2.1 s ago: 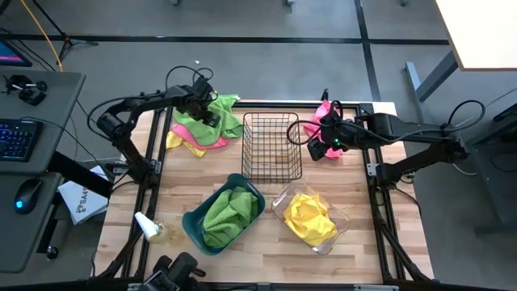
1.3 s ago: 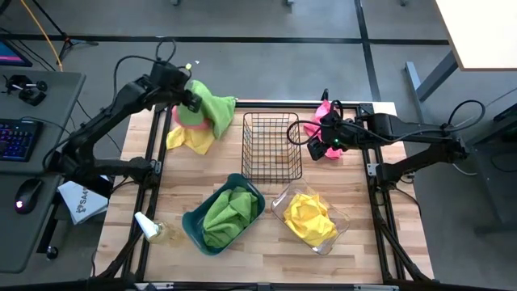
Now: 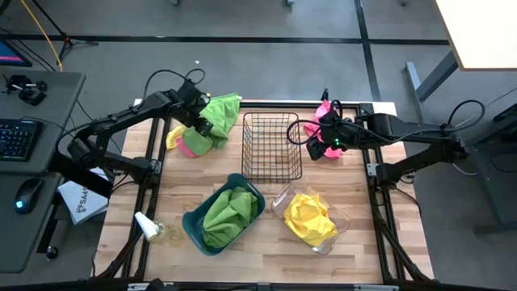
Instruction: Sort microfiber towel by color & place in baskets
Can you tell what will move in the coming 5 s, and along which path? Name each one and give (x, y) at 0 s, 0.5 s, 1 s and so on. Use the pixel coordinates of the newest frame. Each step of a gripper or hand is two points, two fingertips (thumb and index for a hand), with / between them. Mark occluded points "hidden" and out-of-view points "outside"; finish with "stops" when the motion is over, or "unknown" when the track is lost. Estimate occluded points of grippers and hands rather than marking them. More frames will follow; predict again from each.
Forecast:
green microfiber towel: (210, 124) (210, 124) (213, 121) (215, 119) (219, 146) (224, 181) (225, 211) (220, 217) (232, 214) stops
pink microfiber towel: (199, 138) (200, 139) (205, 139) (209, 140) stops
robot's left gripper: (201, 124)/(206, 128) (204, 127)/(208, 131) (209, 109)/(209, 109) (206, 99)/(206, 99) (210, 147)/(210, 147) (224, 187)/(224, 187) (192, 218)/(192, 218) (196, 212)/(196, 212) (233, 200)/(233, 200) (230, 209)/(230, 209) (231, 216)/(231, 216)
robot's right gripper: (308, 141)/(320, 134) (307, 141)/(319, 134) (307, 140)/(319, 133) (308, 137)/(320, 130) (310, 131)/(322, 122) (310, 137)/(319, 124) (306, 142)/(317, 133) (303, 149)/(314, 142) (304, 147)/(315, 140) (304, 146)/(316, 137) (303, 149)/(315, 142)

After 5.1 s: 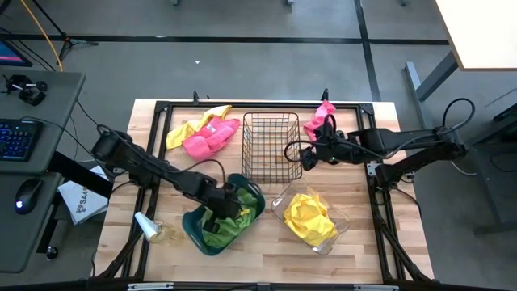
pink microfiber towel: (324, 132) (324, 132) (324, 132) (324, 132) (324, 132) (324, 133) (325, 138) (300, 83) (277, 123) (272, 148) (269, 152)
robot's left gripper: (231, 216)/(231, 216) (232, 213)/(231, 217) (228, 201)/(223, 213) (230, 168)/(229, 180) (228, 148)/(233, 155) (229, 127)/(235, 132) (219, 98)/(225, 105) (194, 68)/(201, 77) (194, 66)/(200, 75) (194, 67)/(201, 76) (200, 103)/(207, 108)
robot's right gripper: (299, 151)/(311, 144) (296, 152)/(308, 146) (296, 154)/(307, 147) (304, 145)/(317, 141) (320, 123)/(332, 124) (319, 119)/(331, 120) (321, 132)/(322, 132) (304, 69)/(305, 69) (267, 119)/(267, 119) (270, 140)/(276, 137) (261, 128)/(270, 120)

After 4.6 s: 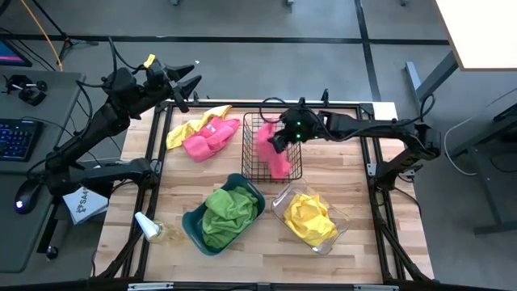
pink microfiber towel: (211, 138) (211, 138) (211, 138) (212, 125) (212, 112) (229, 121) (250, 135) (267, 147) stops
yellow microfiber towel: (196, 132) (196, 132) (196, 132) (196, 132) (196, 132) (196, 132) (196, 132) (196, 132) (196, 132) (196, 132) (208, 116)
robot's left gripper: (194, 67)/(201, 76) (195, 120)/(202, 126) (198, 139)/(205, 145) (206, 147)/(209, 151) (204, 111)/(204, 111) (248, 98)/(248, 98) (267, 133)/(267, 133) (256, 126)/(258, 135) (194, 124)/(203, 130) (199, 124)/(207, 130) (207, 128)/(208, 129)
robot's right gripper: (268, 140)/(276, 134) (261, 123)/(270, 116) (265, 116)/(275, 110) (266, 116)/(275, 110) (265, 109)/(275, 103) (274, 62)/(283, 55) (284, 59)/(295, 51) (285, 62)/(297, 53) (286, 65)/(297, 57) stops

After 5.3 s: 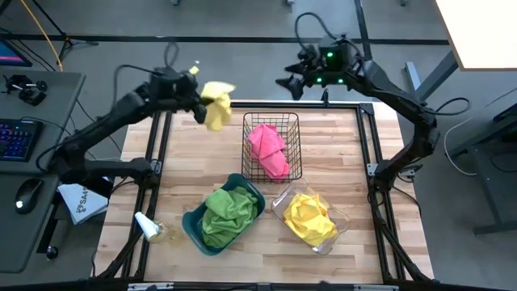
yellow microfiber towel: (217, 104) (233, 112) (250, 119) (251, 118) (293, 139) (308, 204) (306, 215) stops
robot's left gripper: (212, 101)/(213, 101) (236, 102)/(236, 102) (250, 112)/(250, 112) (247, 102)/(248, 111) (215, 85)/(220, 94) (220, 80)/(225, 89) (220, 77)/(225, 86) (218, 73)/(223, 81) (218, 73)/(223, 82) (234, 88)/(236, 92) (227, 113)/(227, 113)
robot's right gripper: (276, 82)/(285, 71) (249, 111)/(252, 95) (250, 117)/(254, 99) (254, 111)/(254, 110) (296, 133)/(296, 133) (306, 198)/(306, 197) (302, 207)/(302, 207) (300, 216)/(306, 210) (306, 198)/(315, 189) (305, 135)/(306, 134) (313, 106)/(313, 106)

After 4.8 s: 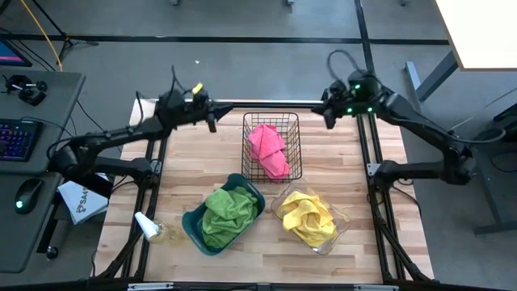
yellow microfiber towel: (305, 213) (305, 213) (305, 213) (305, 213) (305, 213) (305, 213) (305, 213) (305, 213) (305, 213) (305, 213) (334, 206)
robot's left gripper: (235, 105)/(235, 105) (222, 126)/(222, 126) (220, 143)/(220, 143) (209, 146)/(209, 146) (210, 156)/(210, 156) (210, 156)/(210, 156) (210, 156)/(210, 156) (201, 151)/(201, 151) (196, 148)/(196, 148) (202, 154)/(202, 154) (206, 160)/(206, 160)
robot's right gripper: (310, 112)/(310, 112) (315, 105)/(315, 105) (325, 107)/(325, 107) (334, 113)/(334, 113) (333, 121)/(333, 121) (326, 132)/(326, 132) (320, 145)/(320, 145) (315, 158)/(315, 158) (319, 161)/(319, 161) (326, 154)/(326, 154) (325, 155)/(325, 155)

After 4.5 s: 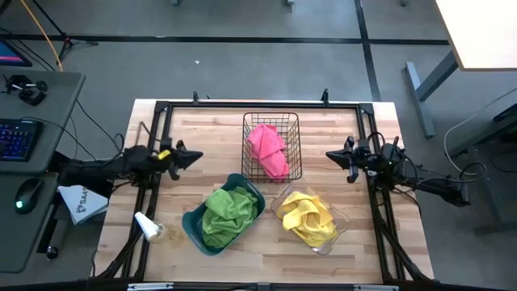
green microfiber towel: (229, 213) hidden hidden hidden hidden (218, 111) (221, 155) (224, 199) (225, 208) stops
yellow microfiber towel: (305, 213) (334, 206) (362, 198) (361, 178) (341, 151) (330, 134) stops
yellow microfiber towel: (311, 221) hidden hidden hidden hidden (322, 149) stops
green microfiber towel: (228, 220) hidden hidden hidden hidden (219, 121) (221, 165) (223, 209) (223, 218) stops
hand on the right: outside outside (376, 209)/(387, 197) (360, 199)/(368, 187) (332, 183)/(337, 170) (315, 173)/(318, 160) outside outside outside outside (3, 196)/(26, 178)

